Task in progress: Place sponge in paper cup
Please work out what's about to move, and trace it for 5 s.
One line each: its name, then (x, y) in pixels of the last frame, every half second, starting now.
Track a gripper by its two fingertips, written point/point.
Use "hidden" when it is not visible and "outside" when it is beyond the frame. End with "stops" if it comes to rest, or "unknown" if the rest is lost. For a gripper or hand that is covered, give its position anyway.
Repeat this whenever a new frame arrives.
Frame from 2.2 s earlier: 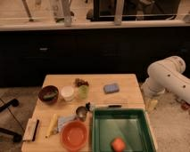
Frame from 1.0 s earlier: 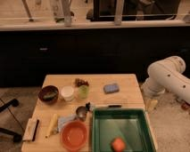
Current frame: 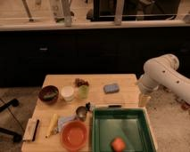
robot's right gripper: (140, 106)/(136, 86) (136, 105)/(132, 85) (134, 104)/(130, 85) (130, 103)/(126, 84) (128, 103)/(124, 84) (127, 102)/(123, 83) (126, 100)/(122, 82) (124, 100)/(119, 82) (122, 99)/(118, 82) (121, 98)/(117, 81) (120, 96)/(116, 80)

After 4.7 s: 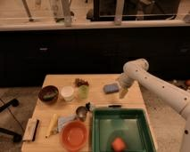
robot's right gripper: (120, 98)/(116, 81) (119, 96)/(115, 80) (119, 96)/(116, 80) (120, 97)/(116, 81) (119, 97)/(116, 81) (119, 97)/(116, 81) (119, 98)/(116, 83) (118, 98)/(114, 82) (116, 97)/(111, 82) (115, 96)/(109, 82) (114, 96)/(109, 82)

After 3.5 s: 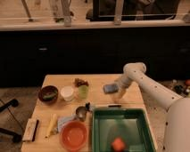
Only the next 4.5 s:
robot's right gripper: (118, 98)/(114, 82) (116, 97)/(111, 82) (115, 96)/(109, 82) (114, 96)/(109, 82) (113, 94)/(110, 86) (112, 90)/(112, 89) (112, 90)/(112, 89) (113, 90)/(112, 89) (113, 89)/(113, 88) (112, 86)/(111, 85)

